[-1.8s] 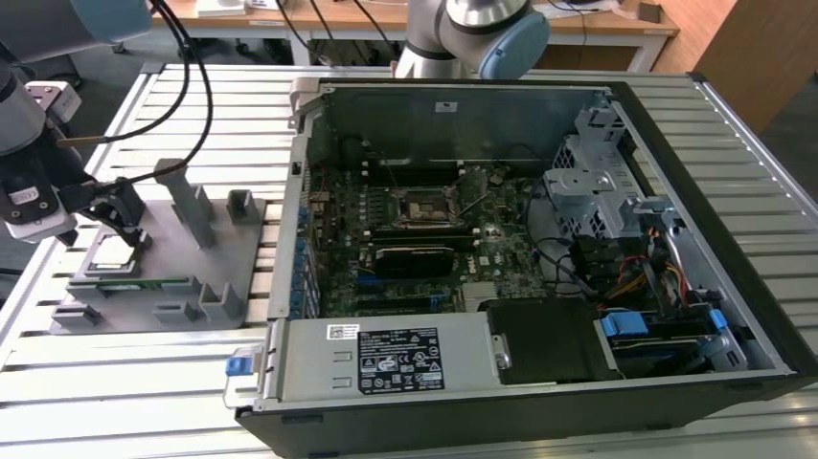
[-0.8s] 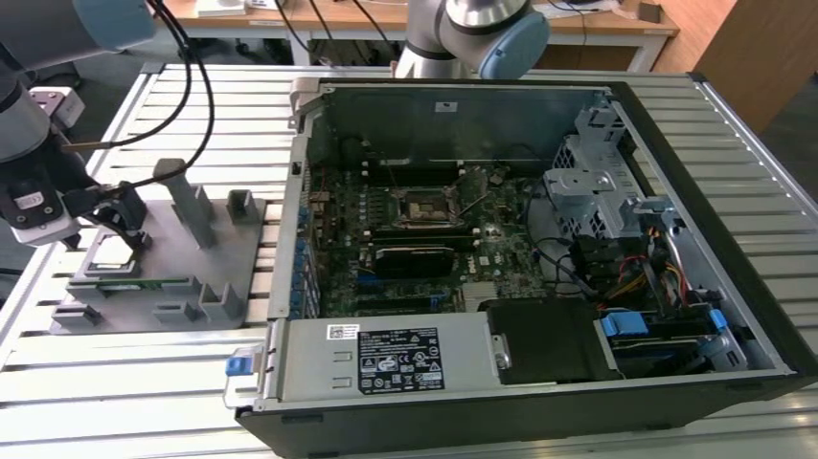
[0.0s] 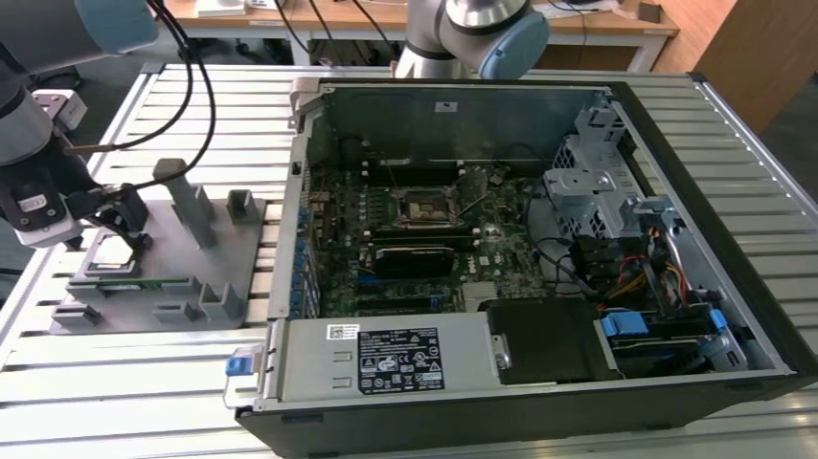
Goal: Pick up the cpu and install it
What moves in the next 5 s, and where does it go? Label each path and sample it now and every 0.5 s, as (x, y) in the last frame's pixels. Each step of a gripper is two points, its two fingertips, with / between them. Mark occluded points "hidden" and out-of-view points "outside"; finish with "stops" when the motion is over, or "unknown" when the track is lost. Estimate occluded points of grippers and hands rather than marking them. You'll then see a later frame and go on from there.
gripper: (146, 264)/(93, 266) (147, 265)/(94, 267) (149, 267)/(96, 269) (150, 269)/(97, 270) (148, 270)/(102, 271) (149, 271)/(102, 272) stops

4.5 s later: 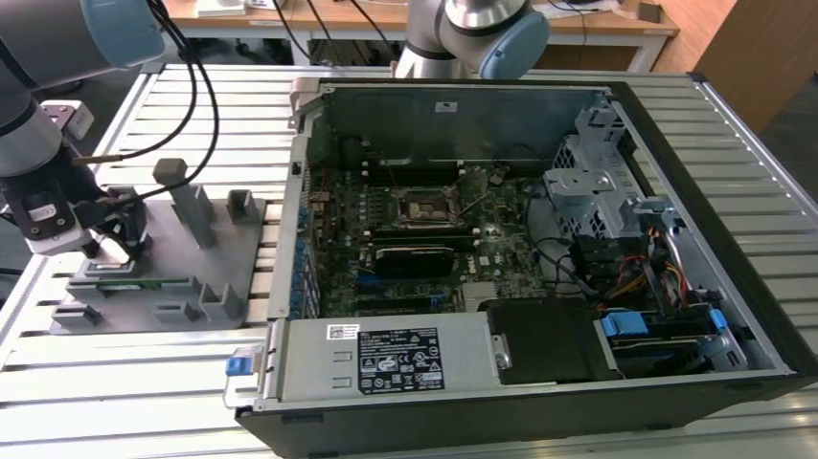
square silver CPU: (115, 252) (112, 250) (110, 248) (107, 246) (105, 244) (103, 243) (101, 241) (99, 239) (97, 237) stops
gripper: (144, 271)/(109, 272) (143, 271)/(109, 272) (143, 270)/(108, 271) (141, 268)/(106, 269) (139, 265)/(103, 267) (138, 264)/(102, 265) (137, 264)/(102, 265) (136, 262)/(100, 263) (134, 260)/(98, 261) (132, 257)/(95, 258) (130, 255)/(93, 256)

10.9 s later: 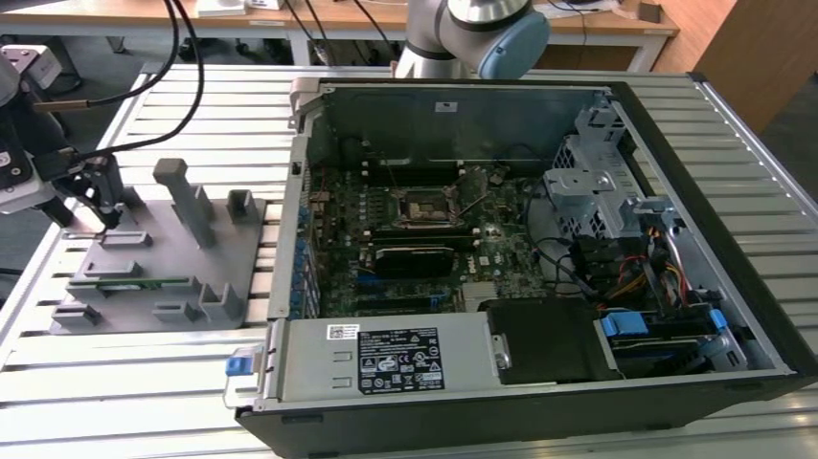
square silver CPU: (83, 221) (82, 220) (81, 218) (80, 217) (78, 214) (76, 211) (73, 208) (71, 205) (68, 202) (65, 200) (62, 197)
gripper: (122, 243)/(84, 244) (121, 242)/(83, 243) (120, 241)/(82, 242) (119, 240)/(81, 241) (118, 238)/(79, 239) (114, 234)/(75, 235) (112, 231)/(72, 232) (110, 229)/(70, 230) (108, 226)/(68, 227) (106, 223)/(65, 224) (103, 221)/(63, 222)

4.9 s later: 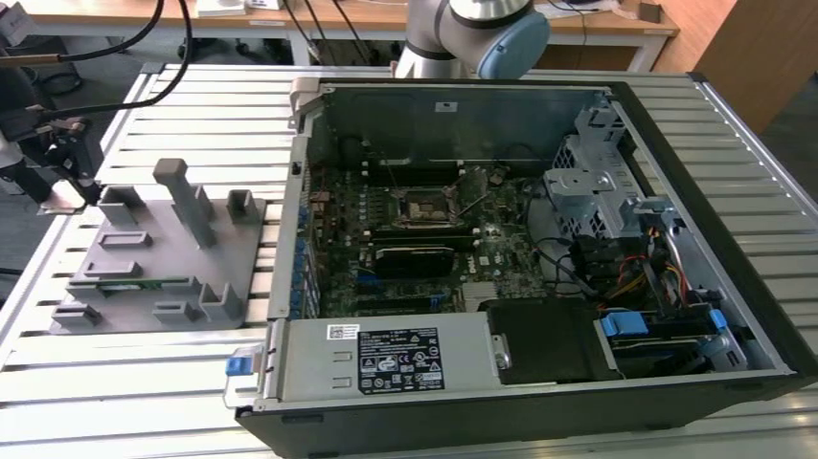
square silver CPU: (63, 198) (60, 194) (57, 191) (54, 187) (50, 183) (47, 179) (44, 174) (41, 170) (37, 165) (33, 161) (28, 156)
gripper: (104, 221)/(63, 222) (102, 218)/(60, 219) (99, 215)/(58, 216) (97, 212)/(55, 213) (94, 208)/(52, 209) (91, 204)/(49, 205) (88, 201)/(45, 201) (86, 197)/(42, 198) (83, 193)/(39, 194) (79, 188)/(35, 189) (76, 184)/(31, 185)

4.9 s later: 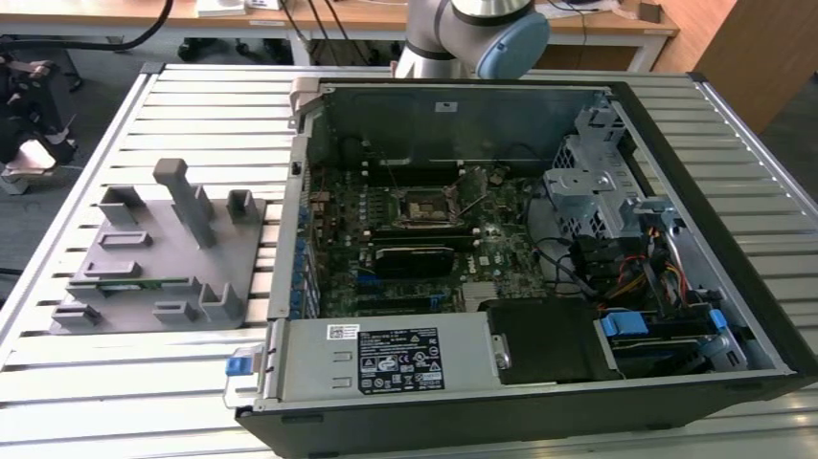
square silver CPU: (29, 157) (25, 151) (20, 145) (16, 139) (12, 133) (7, 126) (6, 121) (17, 122) (30, 123) (45, 125) (61, 126)
gripper: (77, 185)/(32, 186) (73, 180)/(28, 181) (69, 174)/(23, 175) (65, 169)/(18, 170) (61, 163)/(13, 164) (56, 158)/(8, 158) (54, 154)/(6, 155) (65, 154)/(17, 154) (80, 154)/(32, 154) (95, 155)/(47, 155) (110, 155)/(63, 156)

